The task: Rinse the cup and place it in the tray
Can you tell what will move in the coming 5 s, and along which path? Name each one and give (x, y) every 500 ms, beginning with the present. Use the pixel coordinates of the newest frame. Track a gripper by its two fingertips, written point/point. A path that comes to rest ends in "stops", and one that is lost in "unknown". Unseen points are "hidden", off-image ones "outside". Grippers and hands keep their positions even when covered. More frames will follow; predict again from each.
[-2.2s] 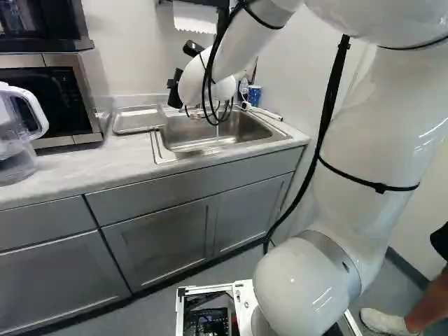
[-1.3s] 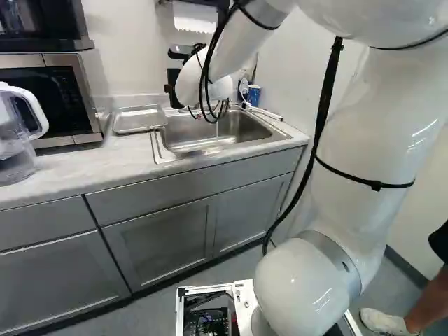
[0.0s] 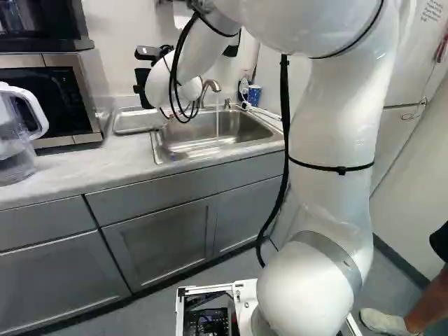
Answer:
dark blue cup: (147, 88) (139, 94) (133, 101) (134, 107) stops
robot gripper: (138, 88)/(157, 87) (130, 95)/(149, 93) (124, 101)/(142, 100) (125, 107)/(143, 106) (120, 108)/(149, 105) (116, 102)/(150, 99) (114, 94)/(148, 91) (114, 86)/(148, 84) (118, 82)/(151, 79) (125, 74)/(157, 72) (136, 67)/(167, 65)

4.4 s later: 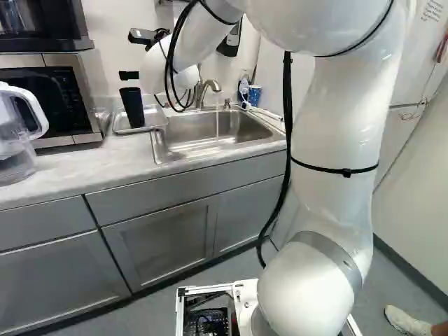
robot gripper: (122, 76)/(155, 74) (133, 69)/(165, 67) (146, 64)/(178, 61) (161, 60)/(191, 58) (174, 55)/(204, 52) (186, 55)/(215, 53) (191, 57)/(219, 55) (195, 59)/(222, 58) (195, 60)/(223, 61) stops

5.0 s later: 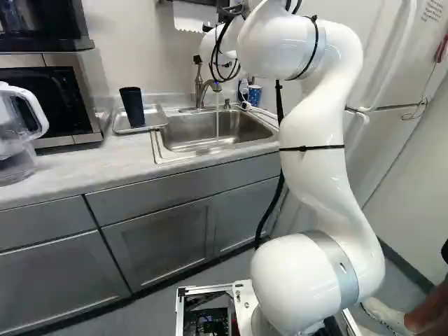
robot gripper: (197, 63)/(224, 64) (198, 62)/(226, 63) (199, 63)/(226, 64) (198, 64)/(226, 66) (198, 65)/(226, 67) (199, 67)/(227, 70) (200, 72)/(230, 75) (202, 82)/(234, 84) (206, 99)/(240, 100) (208, 105)/(242, 106) (205, 96)/(238, 96)

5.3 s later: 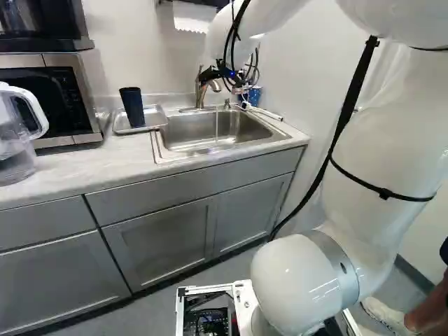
robot gripper: (202, 85)/(234, 85) (201, 70)/(232, 70) (201, 57)/(231, 57) (203, 53)/(232, 53) (202, 52)/(231, 52) (201, 56)/(229, 57) (200, 61)/(228, 62) (200, 63)/(227, 65) (199, 66)/(227, 68) stops

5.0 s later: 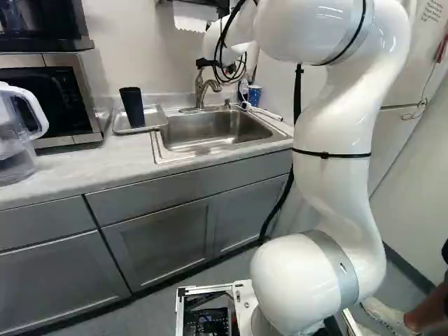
robot gripper: (199, 68)/(228, 71) (200, 73)/(231, 76) (202, 86)/(235, 88) (204, 96)/(238, 97) (204, 94)/(237, 94) (201, 79)/(233, 80) (200, 65)/(231, 65) (202, 58)/(232, 59) (204, 57)/(233, 58) (204, 61)/(232, 62) (203, 65)/(231, 67)

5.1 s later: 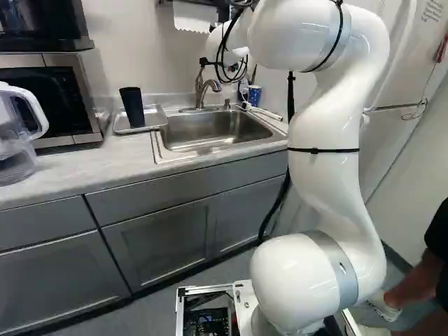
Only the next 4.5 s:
robot gripper: (202, 66)/(230, 68) (201, 67)/(230, 69) (200, 67)/(230, 69) (200, 66)/(230, 68) (201, 69)/(232, 71) (203, 82)/(235, 84) (207, 101)/(241, 101) (210, 109)/(244, 110) stops

